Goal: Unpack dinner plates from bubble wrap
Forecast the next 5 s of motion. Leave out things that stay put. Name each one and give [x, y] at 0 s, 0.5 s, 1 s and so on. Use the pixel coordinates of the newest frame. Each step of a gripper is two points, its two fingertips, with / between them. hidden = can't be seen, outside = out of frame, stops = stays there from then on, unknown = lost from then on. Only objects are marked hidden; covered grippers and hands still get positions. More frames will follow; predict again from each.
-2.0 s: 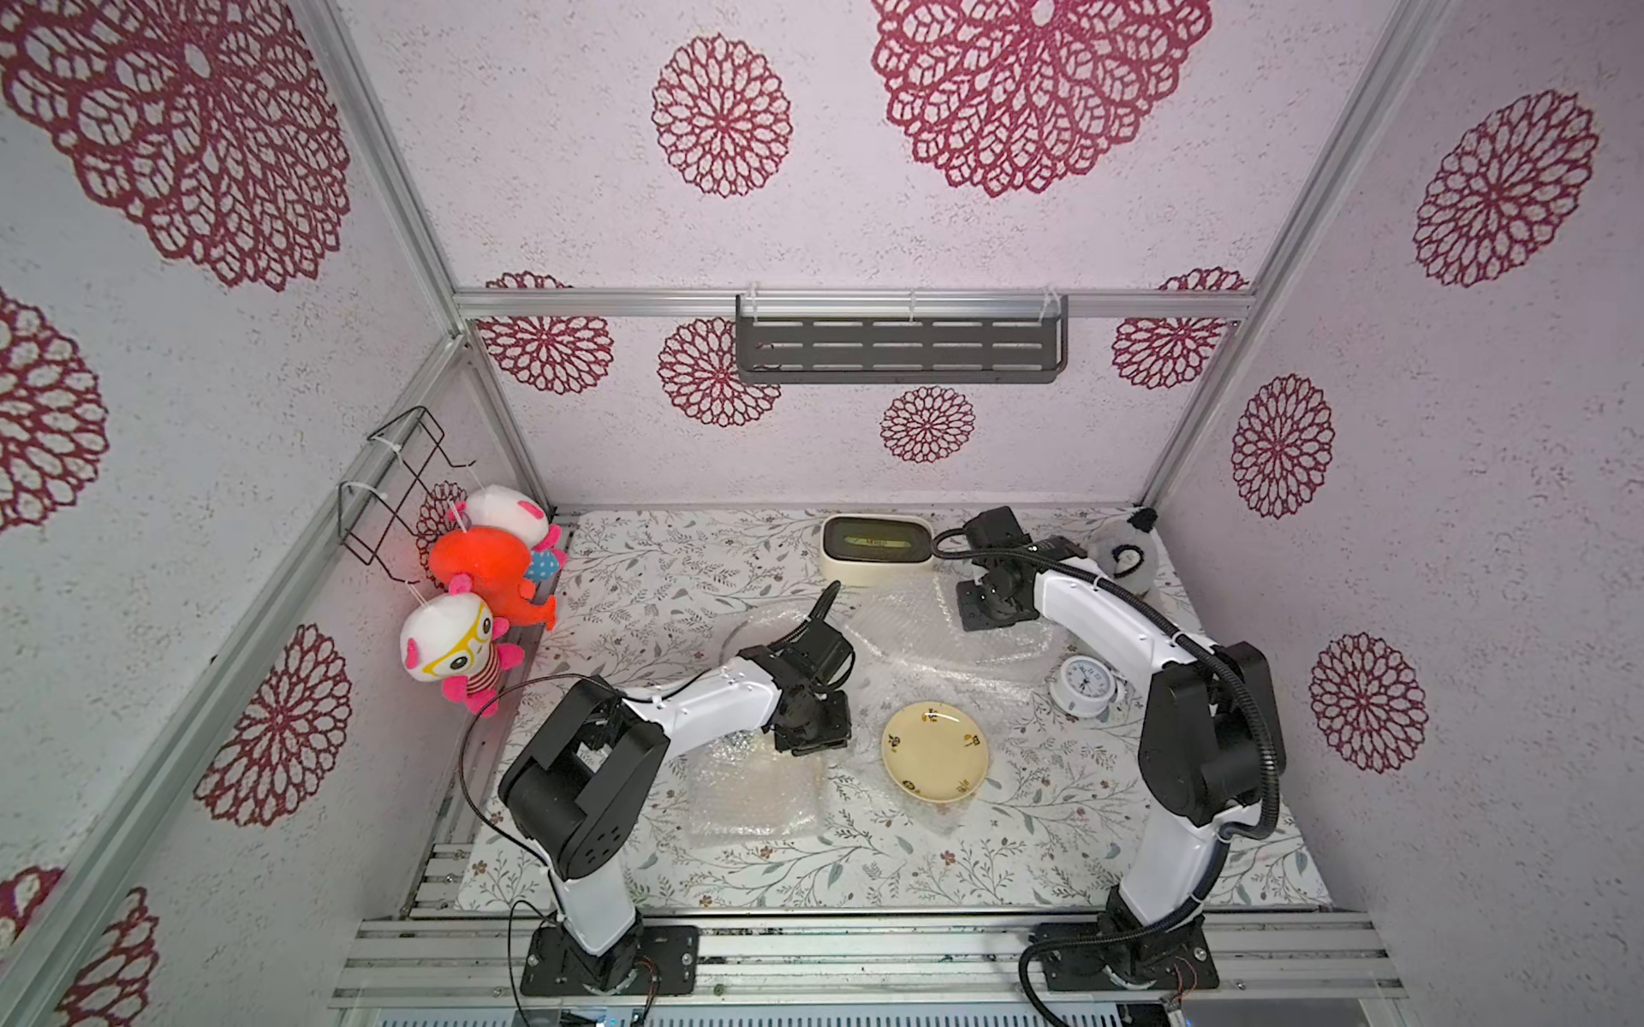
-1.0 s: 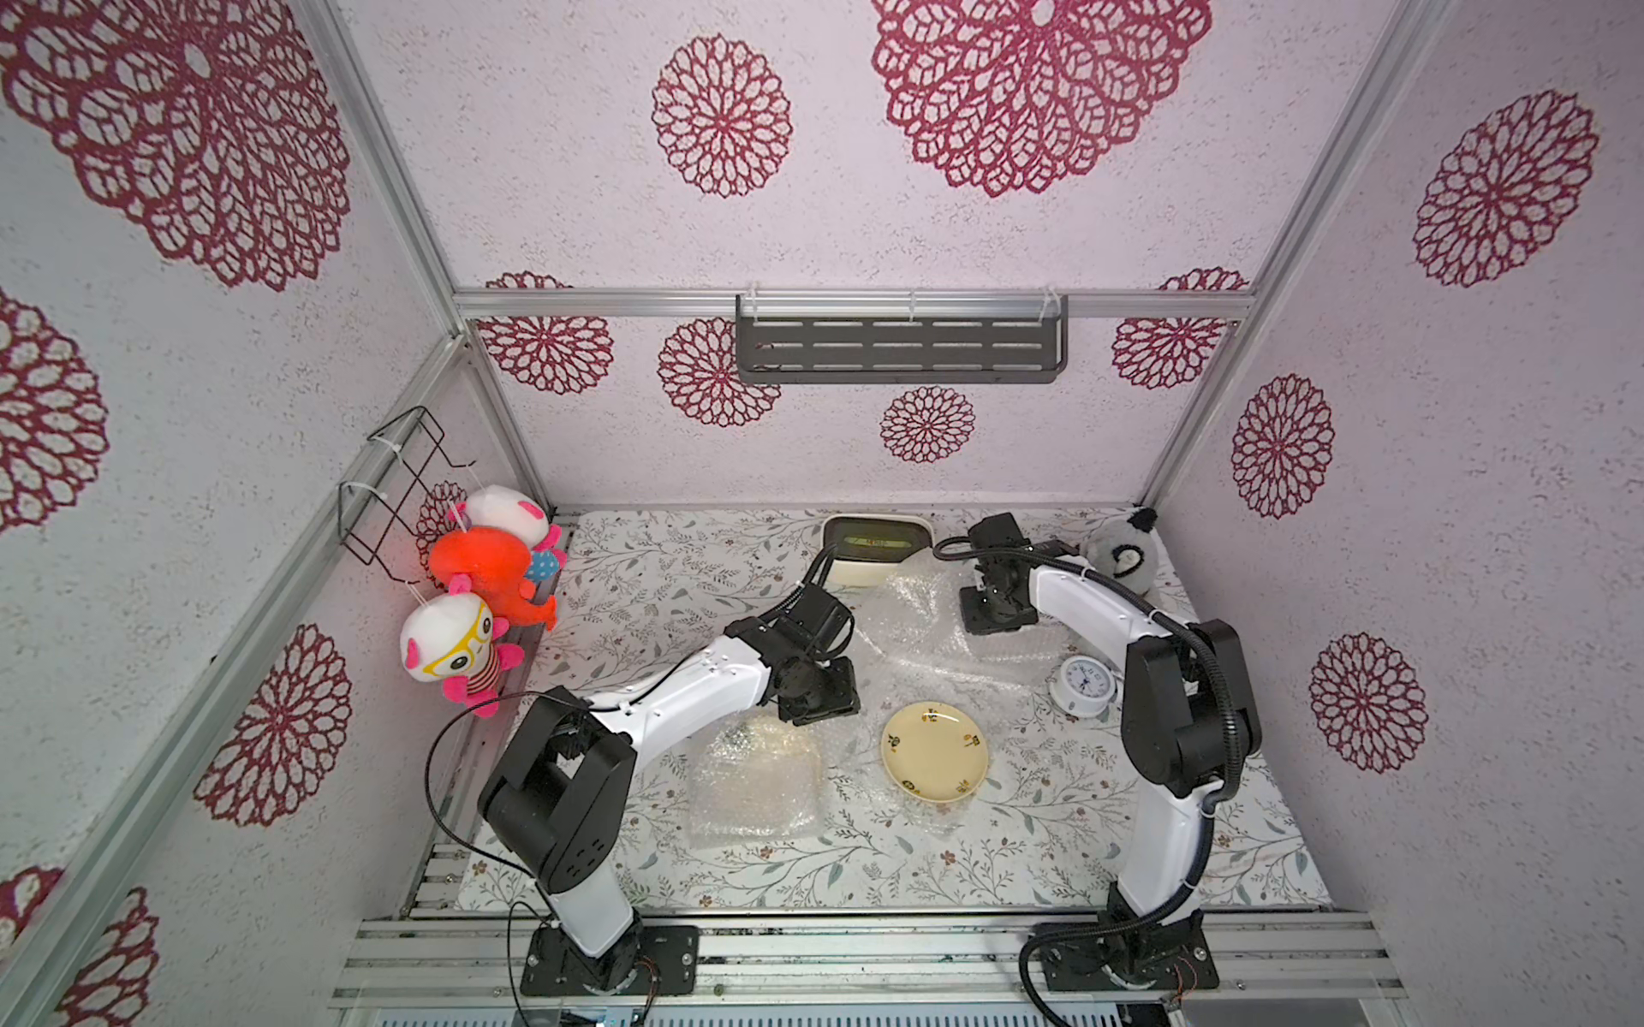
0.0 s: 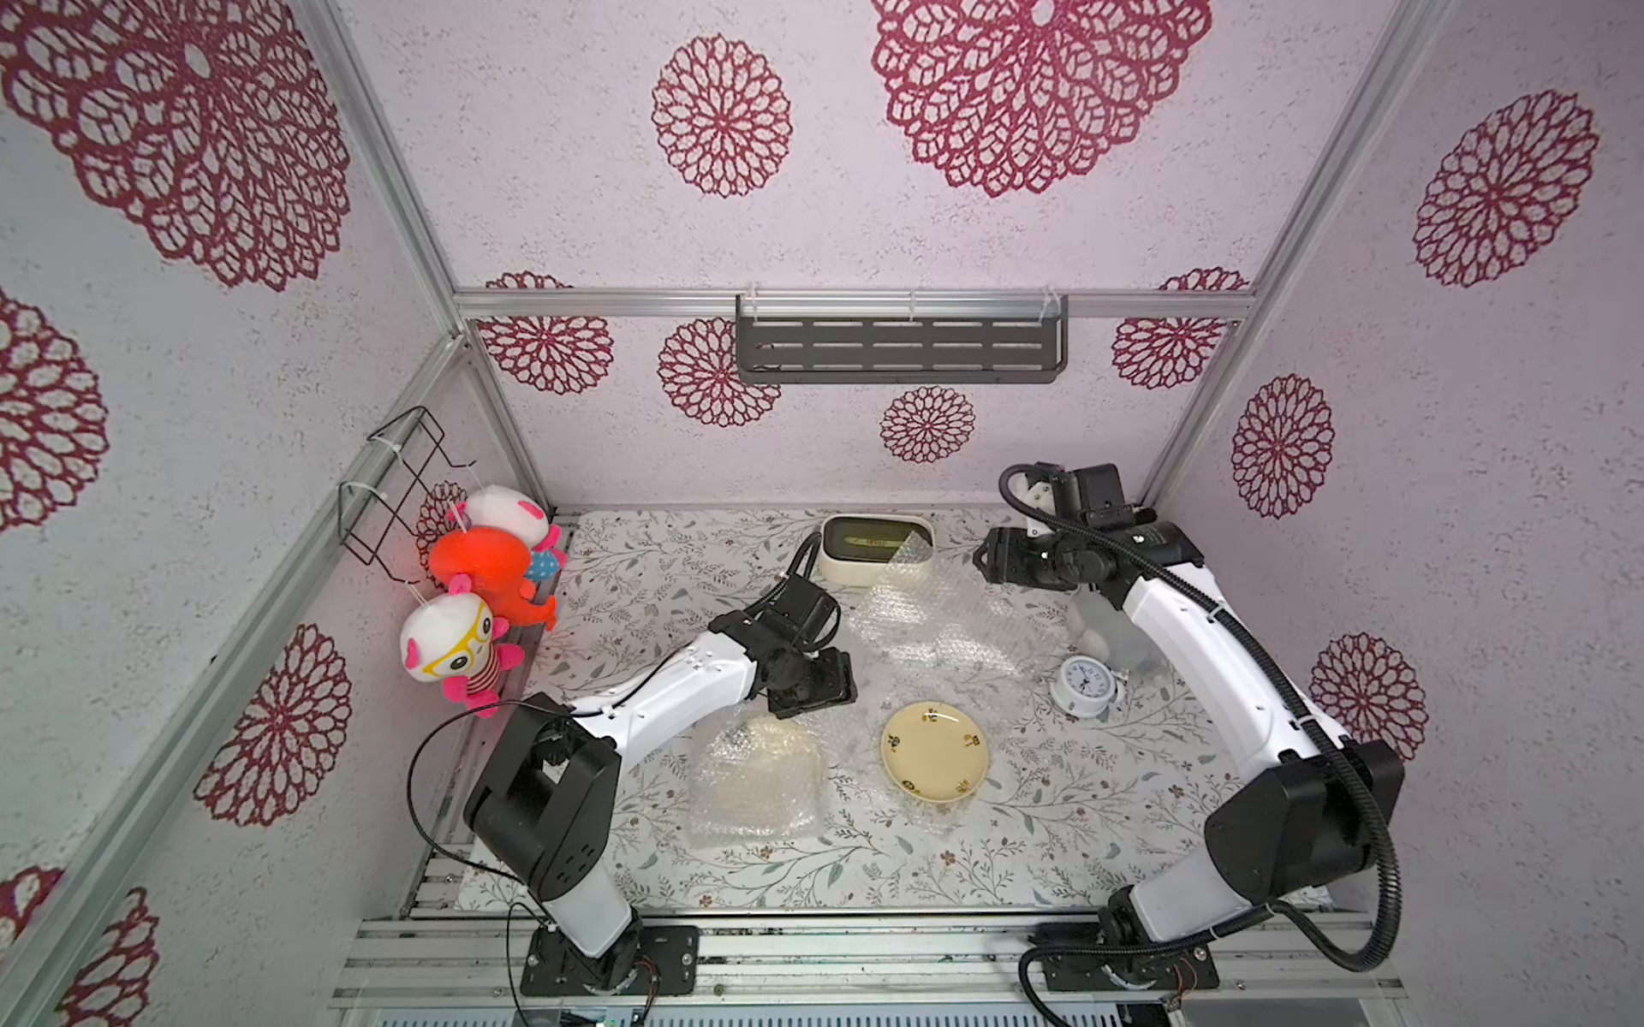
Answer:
yellow dinner plate: [932, 750] [932, 750] [934, 750] [936, 750] [938, 750] [958, 741] stops
robot's left gripper: [813, 704]/[855, 693] [828, 687]/[871, 673] [829, 697]/[873, 682] [823, 703]/[868, 688] [818, 712]/[864, 697] [815, 711]/[860, 695] [812, 709]/[858, 693] [873, 671]/[911, 656] [897, 696]/[925, 685] [909, 716]/[934, 709] [914, 721]/[937, 715]
robot's right gripper: [978, 558]/[1017, 564] [979, 692]/[1015, 712] [973, 701]/[1003, 726] [969, 699]/[999, 724] [978, 703]/[1009, 727] [993, 683]/[1025, 706] [1004, 665]/[1035, 687] [1016, 724]/[1041, 744] [1013, 770]/[1029, 785] [1009, 761]/[1024, 773] [1007, 761]/[1019, 773]

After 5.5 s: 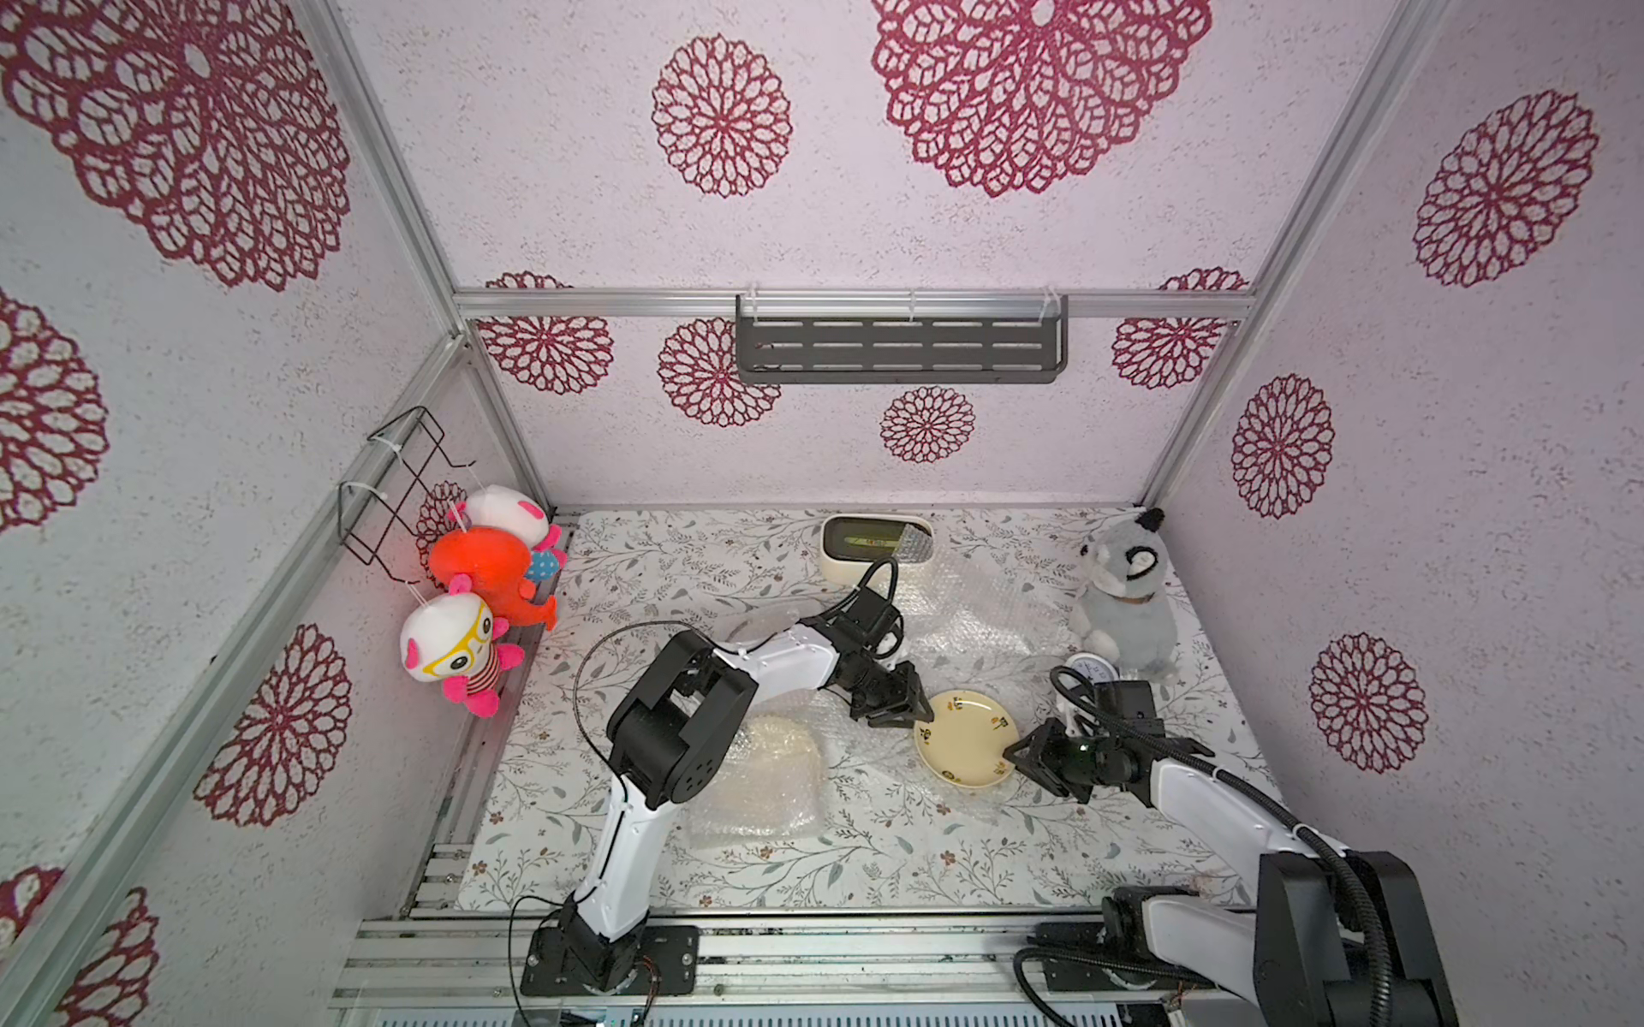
yellow dinner plate: [966, 737] [963, 734] [964, 731] [967, 725] [975, 709] [974, 704] [971, 703] [971, 706] [1000, 702] [1055, 737] [1085, 759]
robot's left gripper: [914, 724]/[934, 719] [918, 729]/[931, 725] [926, 725]/[930, 724] [929, 720]/[932, 718] [937, 706]/[941, 705] [936, 702]/[939, 700] [930, 705]/[945, 700] [916, 704]/[958, 690] [889, 689]/[942, 675] [811, 689]/[865, 675] [773, 708]/[828, 690]
robot's right gripper: [1005, 754]/[1016, 765] [1002, 746]/[1012, 756] [1001, 744]/[1012, 755] [998, 739]/[1013, 755] [998, 724]/[1011, 738] [1006, 723]/[1011, 728] [1007, 722]/[1009, 725] [1007, 725]/[1009, 727] [1035, 715]/[1037, 718] [1100, 765]/[1104, 769] [1124, 786]/[1128, 790]

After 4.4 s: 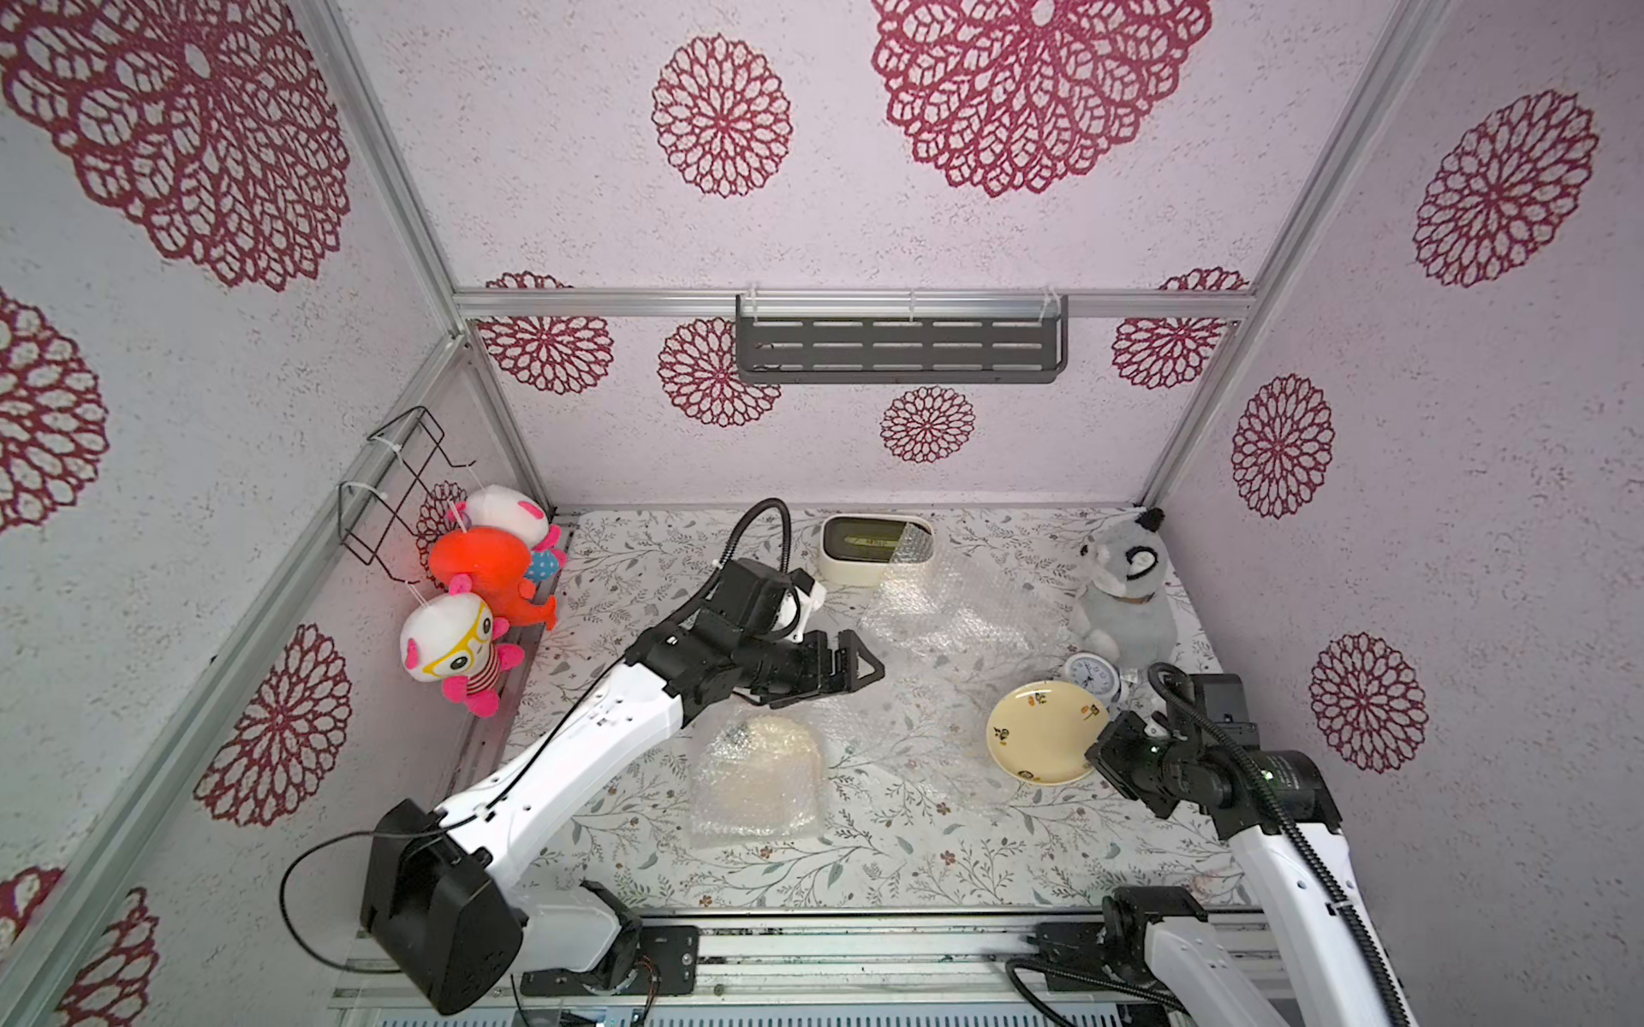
yellow dinner plate: [1048, 732] [1084, 760] [1088, 757] [1092, 755] [1096, 752] [1099, 750] [1094, 757] stops
robot's left gripper: [828, 685]/[882, 671] [776, 703]/[830, 686] [765, 709]/[820, 689] [761, 714]/[815, 694] stops
robot's right gripper: [1088, 755]/[1092, 758] [1125, 785]/[1128, 788] [1121, 796]/[1125, 799] [1124, 794]/[1127, 798] [1137, 790]/[1139, 794] [1125, 783]/[1126, 787] [1115, 803]/[1119, 812] [1112, 809]/[1120, 827] [1107, 795]/[1128, 840] [1105, 796]/[1131, 850] [1101, 787]/[1135, 856]

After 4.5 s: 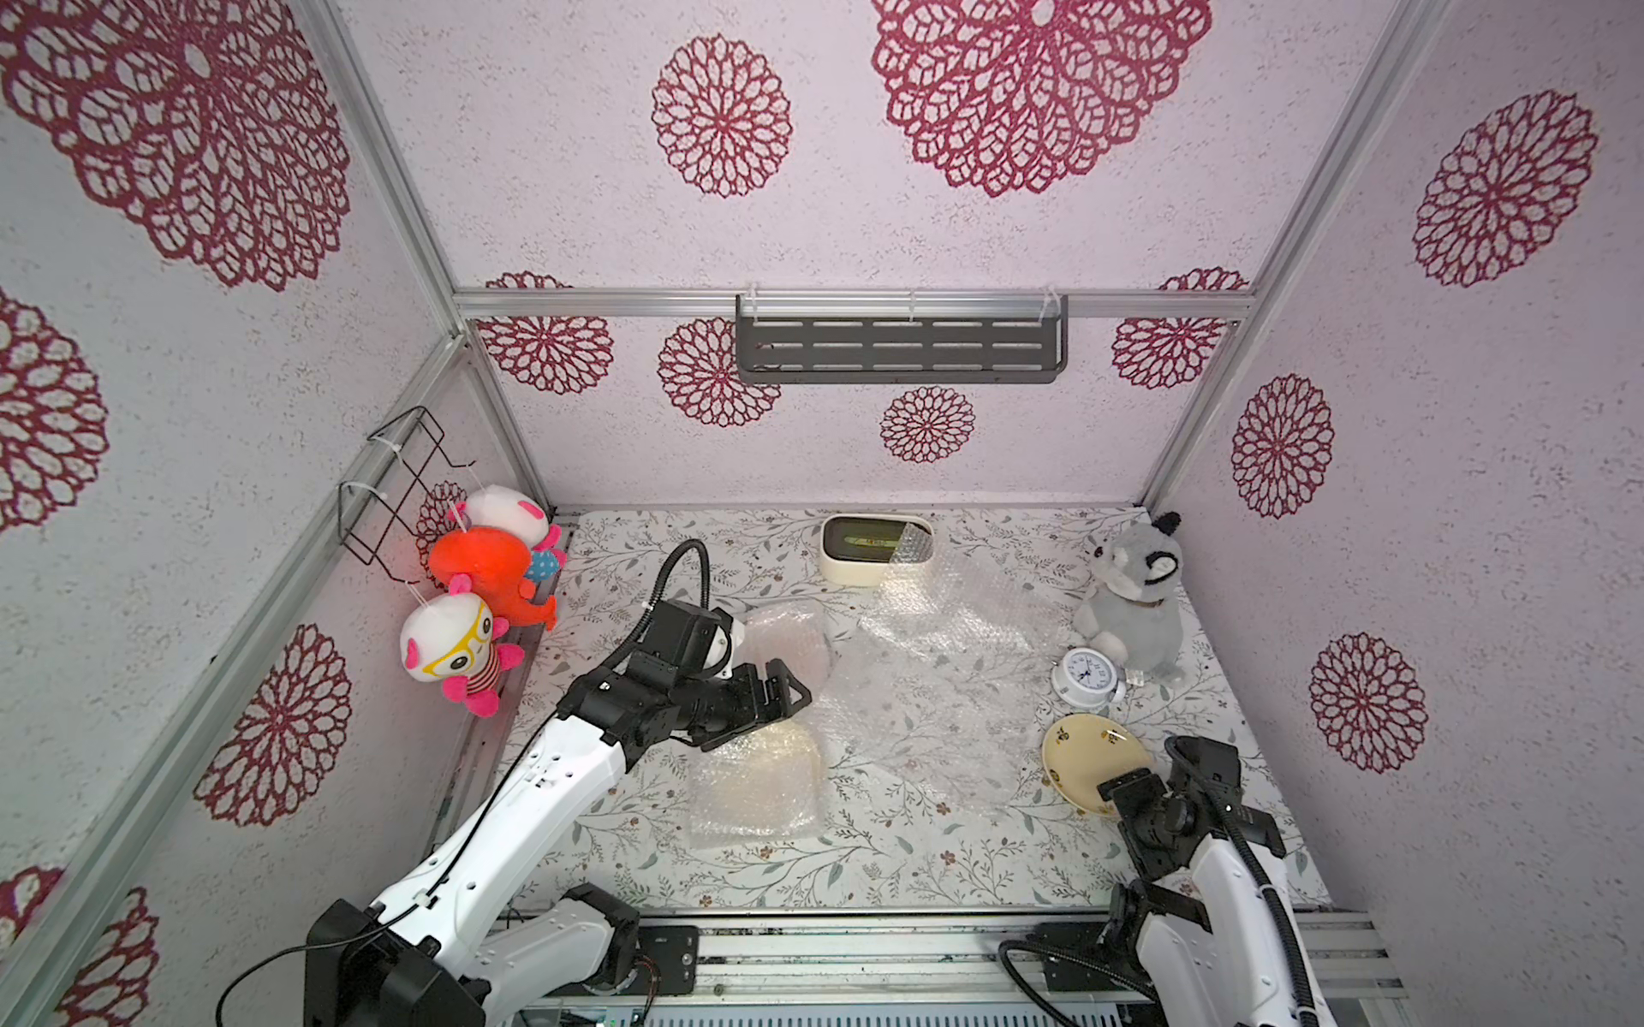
robot's left gripper: [755, 721]/[809, 698] [756, 722]/[810, 698] [758, 721]/[812, 696] [760, 720]/[813, 695] [756, 724]/[809, 698] [748, 725]/[800, 698] [746, 724]/[797, 693] [742, 712]/[790, 669] [706, 767]/[755, 717] [692, 801]/[733, 752] [685, 804]/[722, 756]
robot's right gripper: [1105, 796]/[1131, 850] [1101, 787]/[1135, 856] [1106, 778]/[1142, 847] [1112, 768]/[1150, 836] [1116, 713]/[1156, 773] [1093, 671]/[1120, 722] [1075, 638]/[1092, 684] [989, 613]/[1011, 649] [897, 673]/[922, 692] [837, 715]/[859, 723] [816, 731]/[838, 738]

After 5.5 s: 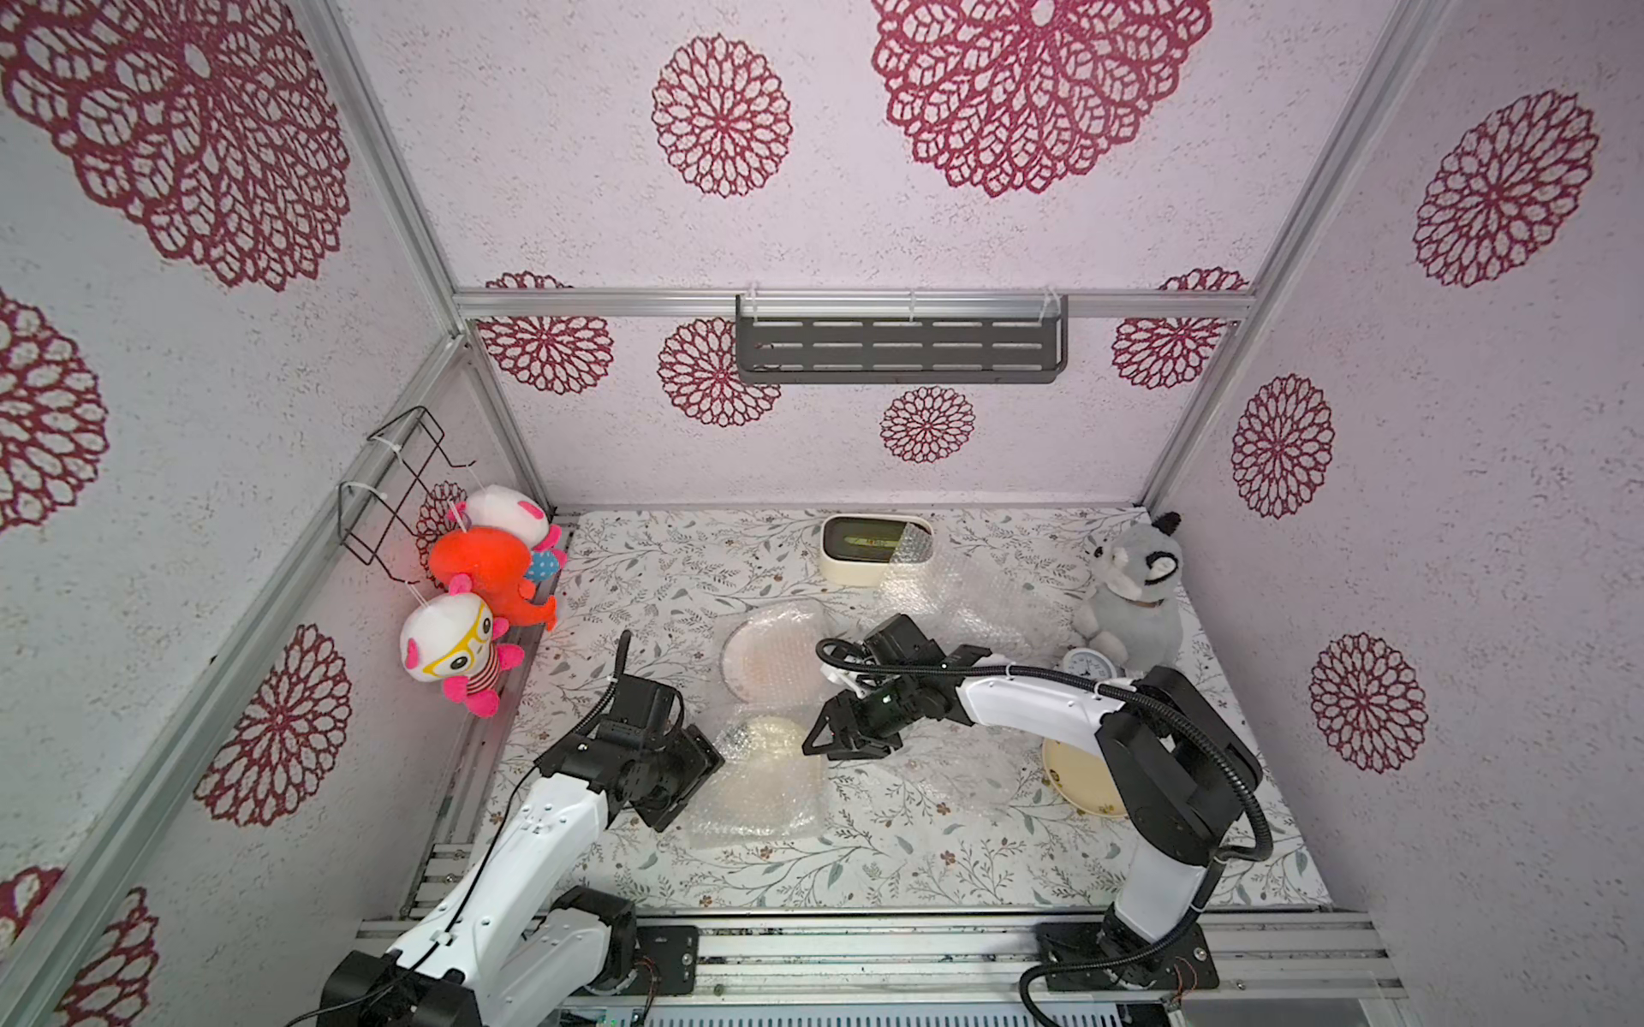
robot's left gripper: [687, 802]/[722, 761] [686, 804]/[720, 767] [693, 796]/[716, 773] [708, 776]/[709, 775] [708, 780]/[709, 779] [704, 786]/[705, 784] [713, 784]/[714, 782] [726, 753]/[727, 752] [728, 772]/[729, 770] stops
robot's right gripper: [805, 750]/[827, 755] [795, 759]/[818, 764] [788, 765]/[812, 770] [774, 765]/[799, 769] [767, 745]/[796, 748] [785, 735]/[818, 739] [777, 757]/[804, 758] stops

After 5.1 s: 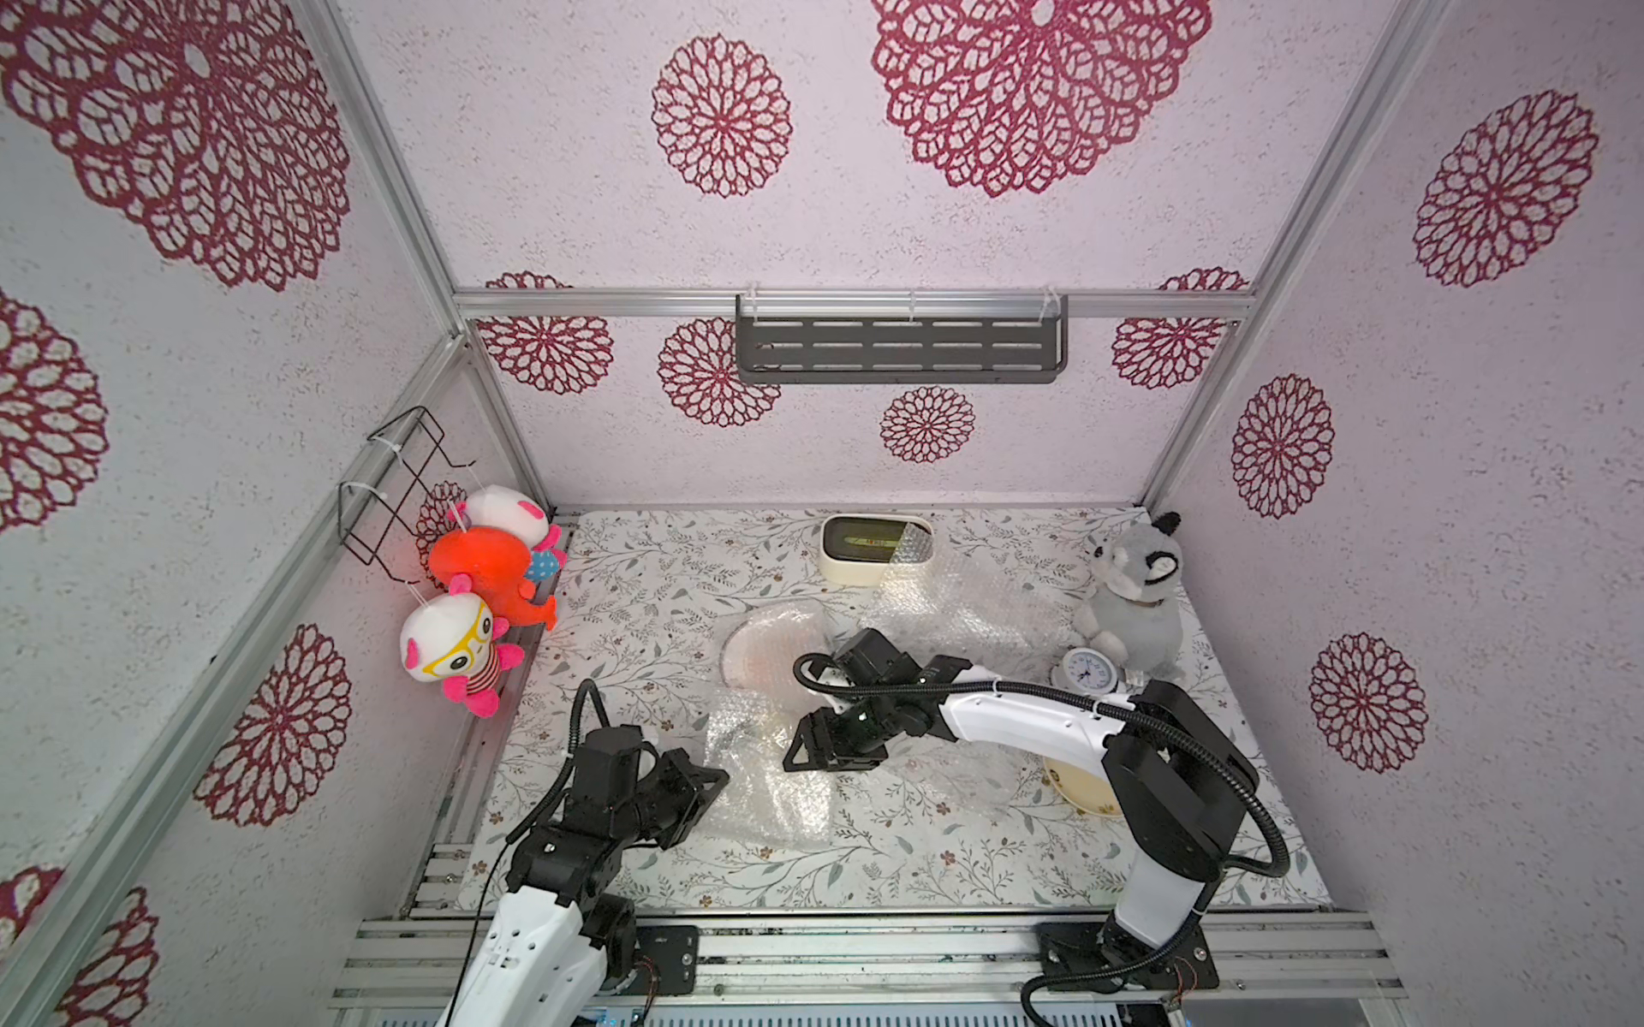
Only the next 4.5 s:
robot's left gripper: [727, 779]/[728, 778] [727, 782]/[728, 781] [726, 781]/[727, 779] [726, 780]/[727, 778] [726, 777]/[727, 776] [726, 775]/[727, 774] [702, 765]/[725, 735] [701, 721]/[738, 696] stops
robot's right gripper: [786, 766]/[818, 767] [793, 782]/[823, 777] [787, 785]/[807, 782] [821, 796]/[847, 797] [808, 777]/[829, 783] [788, 793]/[808, 797] [800, 791]/[802, 791] stops

